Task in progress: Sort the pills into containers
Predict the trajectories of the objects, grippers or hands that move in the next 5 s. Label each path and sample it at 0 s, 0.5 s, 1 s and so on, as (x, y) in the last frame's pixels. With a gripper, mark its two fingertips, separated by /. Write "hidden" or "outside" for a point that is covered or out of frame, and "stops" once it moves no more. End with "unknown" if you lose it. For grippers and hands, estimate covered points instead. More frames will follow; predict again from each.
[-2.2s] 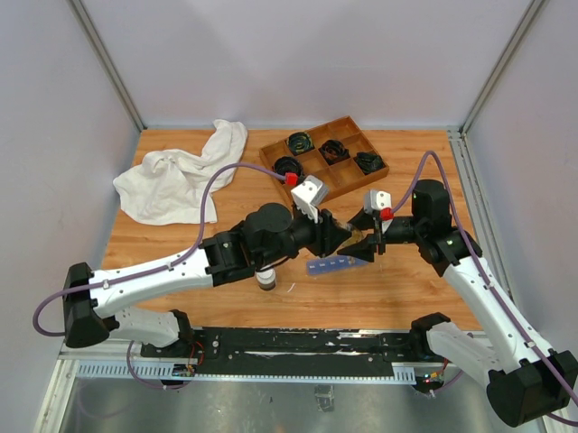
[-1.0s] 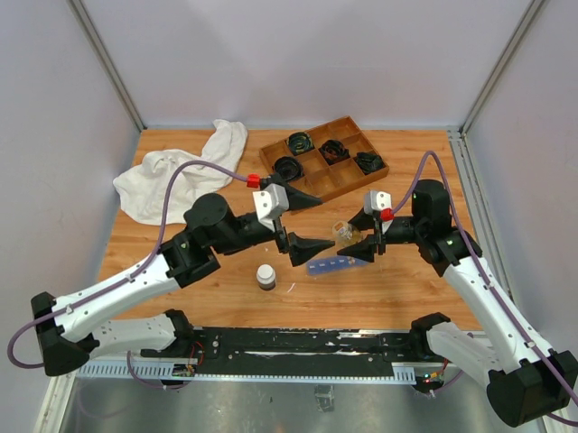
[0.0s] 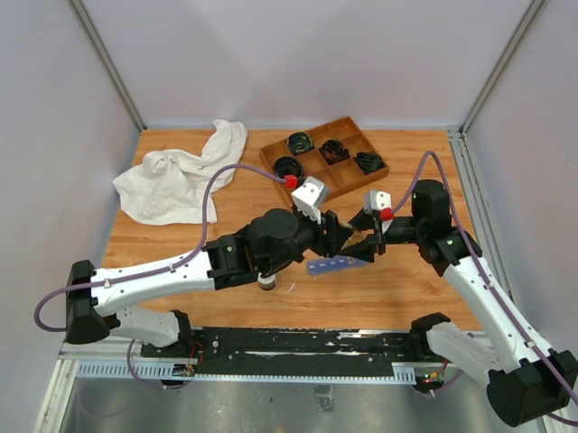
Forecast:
robot's left gripper: (338, 219)/(353, 228) (346, 223)/(353, 233) (346, 217)/(350, 247) (313, 204)/(328, 226) (330, 217)/(351, 232) (342, 227)/(350, 235) (335, 220)/(353, 244) (338, 227)/(351, 241) (340, 228)/(351, 239) (342, 228)/(350, 237) (336, 225)/(344, 232)

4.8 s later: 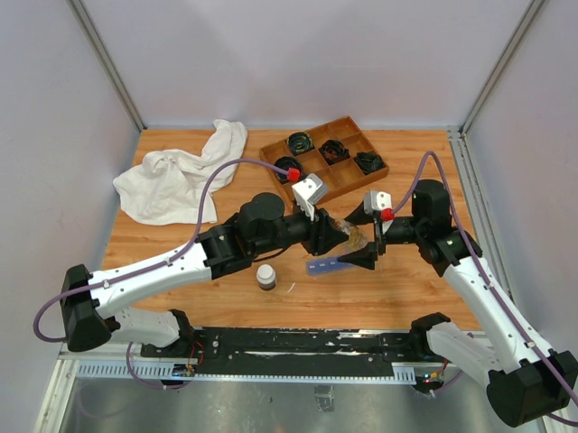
small clear pill jar: (350, 234) hidden hidden hidden hidden hidden (255, 187) stops
robot's left gripper: (340, 226)/(348, 234) (314, 217)/(323, 223) (259, 191)/(269, 192) (249, 180)/(259, 180) (238, 178)/(265, 176) (288, 188)/(310, 210) (314, 224)/(323, 258) (338, 240)/(346, 268) (343, 230)/(352, 258) (328, 250)/(335, 276) (327, 254)/(334, 277)
robot's right gripper: (338, 258)/(338, 225) (338, 257)/(340, 220) (339, 254)/(342, 218) (339, 254)/(342, 217) (339, 254)/(342, 217) (346, 245)/(352, 212) (355, 241)/(367, 216) (378, 230)/(392, 208) (375, 233)/(386, 213) (369, 234)/(377, 220) (368, 233)/(376, 220)

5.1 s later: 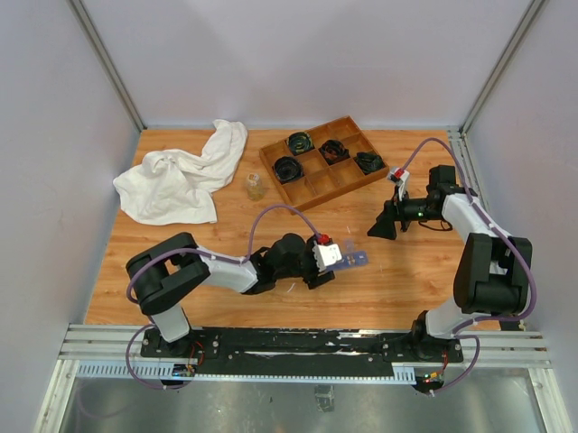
robot's right gripper: (368, 233)/(376, 220) (368, 233)/(376, 220) (366, 236)/(373, 226) (363, 232)/(368, 227) (356, 236)/(357, 235) (354, 244)/(354, 243) (355, 253)/(355, 252) (356, 263)/(357, 262) (358, 254)/(359, 253) (356, 264)/(357, 264) (360, 254)/(360, 251)

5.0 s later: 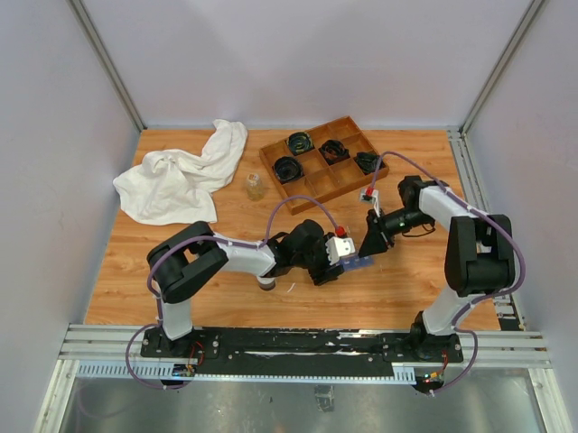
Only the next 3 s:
robot's left gripper: (333, 258)/(338, 278) (338, 242)/(345, 269) (314, 203)/(326, 233) (258, 158)/(277, 176) (225, 150)/(249, 172) (224, 157)/(249, 179) (226, 160)/(251, 181)
robot's right gripper: (359, 255)/(360, 252) (375, 246)/(376, 242) (390, 232)/(398, 211) (406, 174)/(436, 148) (414, 159)/(450, 136) (417, 158)/(454, 140) (417, 160)/(455, 142)

